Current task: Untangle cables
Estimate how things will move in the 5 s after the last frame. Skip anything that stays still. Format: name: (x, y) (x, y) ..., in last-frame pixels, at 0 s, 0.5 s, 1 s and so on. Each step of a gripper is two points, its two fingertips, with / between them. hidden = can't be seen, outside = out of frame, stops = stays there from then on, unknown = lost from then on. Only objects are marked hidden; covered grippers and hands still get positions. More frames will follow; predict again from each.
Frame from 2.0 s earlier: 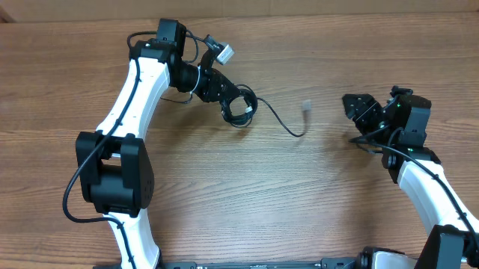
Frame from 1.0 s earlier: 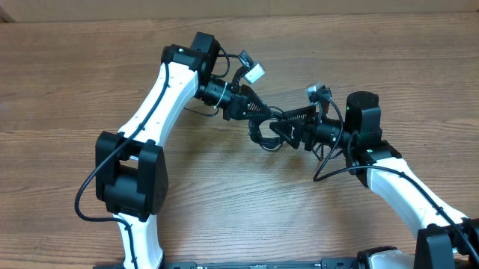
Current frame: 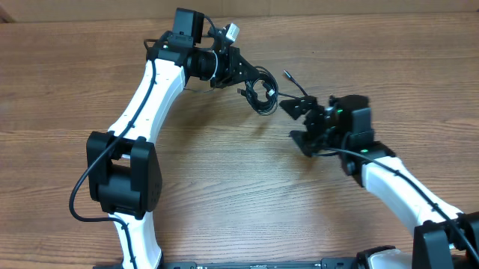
long black cable: (261, 92) (267, 104) (273, 116) (270, 118) (264, 118) (262, 116) (263, 115) (260, 110) (256, 104) stops
short black cable with white tag: (274, 91) (275, 98) (276, 104) (272, 107) (267, 110) (265, 109) (266, 106) (262, 102) stops
robot's left gripper: (258, 73)/(258, 73) (267, 79)/(268, 78) (244, 97)/(255, 102) (269, 117)/(273, 123) (262, 114)/(263, 114) (257, 112)/(257, 112) (256, 114)/(261, 122) (259, 113)/(259, 114) (248, 107)/(249, 107) (251, 111)/(251, 111) (253, 111)/(253, 111)
robot's right gripper: (280, 106)/(290, 133) (279, 105)/(279, 106) (288, 113)/(288, 113) (284, 117)/(284, 117) (279, 117)/(297, 112) (274, 119)/(291, 114) (272, 115)/(273, 115) (272, 110)/(277, 110) (280, 105)/(292, 103) (266, 109)/(282, 104) (274, 107)/(274, 107)

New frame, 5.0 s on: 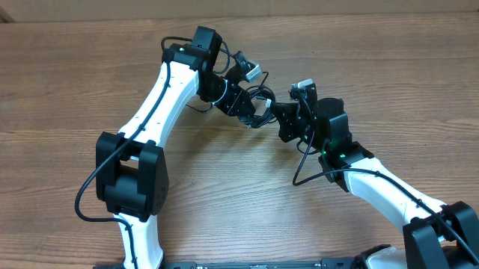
long black cable: (257, 107) (255, 103) (253, 96) (260, 100) (261, 103) (260, 104) (258, 105) (260, 114) (256, 107) (240, 94) (254, 96)
short black cable with white tag: (260, 100) (258, 98) (256, 90) (261, 94) (262, 97) (261, 99) (260, 101) (263, 108) (260, 103) (245, 92) (260, 96)
robot's left gripper: (253, 111)/(253, 111) (246, 105)/(246, 105) (243, 98)/(243, 98) (256, 104)/(256, 105) (256, 107)/(256, 107) (228, 96)/(228, 96) (255, 109)/(255, 109) (257, 114)/(257, 114) (240, 96)/(240, 96) (236, 95)/(236, 95) (245, 97)/(245, 97)
robot's right gripper: (274, 107)/(274, 107) (324, 117)/(324, 117) (294, 99)/(311, 100) (274, 103)/(286, 99) (282, 106)/(282, 106) (319, 107)/(320, 107) (278, 104)/(287, 99) (279, 111)/(279, 111) (297, 119)/(297, 119) (285, 111)/(296, 112) (274, 112)/(285, 112)

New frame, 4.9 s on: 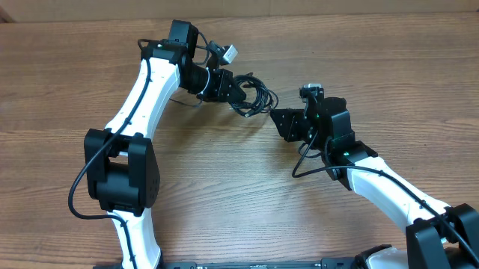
long black cable: (252, 96) (260, 99) (268, 109) (275, 114) (272, 106) (268, 103) (264, 108) (261, 120) (267, 120) (259, 99) (251, 79)
short black cable with white tag: (258, 95) (268, 102) (277, 109) (286, 114) (297, 113) (299, 108) (289, 108) (279, 116) (277, 118) (275, 111) (276, 104)
robot's left gripper: (244, 96)/(244, 96) (256, 101)/(256, 101) (265, 111)/(265, 111) (270, 116)/(270, 116) (265, 107)/(265, 107) (264, 105)/(264, 105) (264, 111)/(264, 111) (256, 119)/(256, 119) (263, 118)/(263, 118) (243, 93)/(244, 93) (253, 80)/(253, 80)
robot's right gripper: (274, 113)/(284, 112) (277, 110)/(288, 111) (283, 102)/(294, 105) (316, 111)/(324, 118) (349, 133)/(358, 145) (357, 126)/(371, 146) (305, 118)/(317, 112) (276, 121)/(293, 106) (286, 100)/(293, 106) (293, 84)/(293, 84) (290, 112)/(309, 126)

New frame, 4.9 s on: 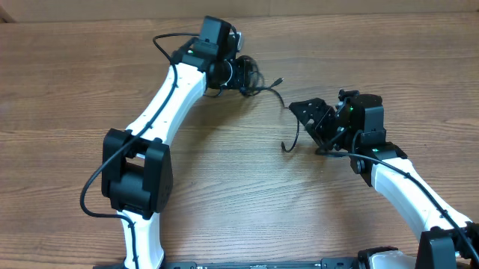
long black cable: (250, 78) (253, 85) (260, 91) (268, 96) (263, 93) (258, 91) (258, 105) (266, 144) stops
short black cable with white tag: (273, 103) (288, 107) (290, 111) (290, 116) (282, 106) (273, 97) (264, 106) (261, 145) stops
robot's left gripper: (247, 78)/(247, 78) (251, 87)/(251, 87) (256, 93)/(256, 93) (263, 99)/(263, 99) (271, 105)/(271, 105) (257, 100)/(257, 100) (255, 96)/(258, 102) (234, 100)/(253, 108) (260, 122)/(278, 129) (266, 136)/(282, 137) (268, 149)/(278, 148)
robot's right gripper: (291, 108)/(307, 126) (293, 103)/(308, 98) (283, 108)/(294, 107) (290, 109)/(295, 112) (288, 104)/(295, 109) (344, 126)/(352, 140) (321, 97)/(340, 109) (310, 100)/(328, 106) (326, 117)/(346, 133) (333, 120)/(353, 138) (333, 121)/(353, 139)

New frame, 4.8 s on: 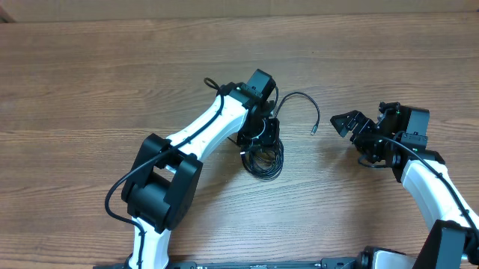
long black cable: (266, 148) (267, 147) (268, 146) (268, 146) (268, 146) (268, 146) (282, 128) (274, 108) (264, 94) (252, 88) (240, 82)
short black cable with white tag: (260, 149) (261, 147) (262, 146) (262, 146) (262, 146) (262, 146) (277, 131) (278, 114) (274, 104) (286, 102) (298, 100)
robot's left gripper: (265, 149)/(278, 148) (269, 147)/(283, 145) (285, 135)/(285, 135) (250, 90)/(275, 87) (272, 145)/(294, 140) (280, 151)/(292, 147) (287, 118)/(287, 118) (276, 85)/(276, 85) (264, 75)/(264, 75) (263, 73)/(263, 73) (186, 55)/(186, 55)
robot's right gripper: (333, 120)/(353, 139) (332, 123)/(351, 141) (330, 125)/(350, 144) (331, 121)/(349, 141) (331, 122)/(348, 143) (331, 122)/(348, 143) (327, 125)/(343, 146) (287, 104)/(303, 116) (274, 110)/(294, 112) (260, 113)/(261, 113) (340, 105)/(340, 105)

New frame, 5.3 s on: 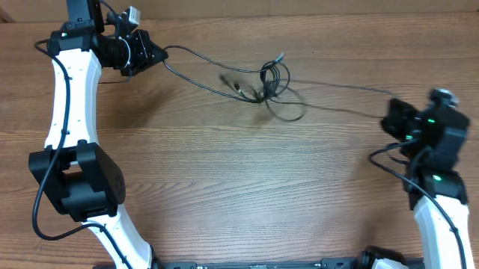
long black cable: (239, 78) (211, 92) (182, 106) (173, 113) (177, 114) (180, 116) (181, 116) (181, 116) (182, 116) (185, 110) (170, 106)
short black cable with white tag: (322, 99) (320, 107) (319, 116) (318, 120) (318, 120) (318, 120) (318, 120) (318, 120) (321, 118) (333, 113) (393, 130)
robot's left gripper: (164, 56)/(164, 56) (111, 70)/(111, 69) (71, 91)/(71, 91) (134, 61)/(134, 61) (146, 63)/(147, 62) (147, 78)/(163, 69) (198, 91)/(212, 98) (205, 113)/(210, 117) (207, 117)/(207, 117) (167, 107)/(167, 107) (136, 109)/(136, 109)
robot's right gripper: (396, 102)/(396, 102) outside outside (405, 70)/(423, 88) (267, 97)/(284, 118) (236, 101)/(252, 126) (278, 90)/(300, 112) (261, 118)/(282, 144) (271, 115)/(278, 130) (356, 124)/(356, 124) (477, 133)/(477, 133)

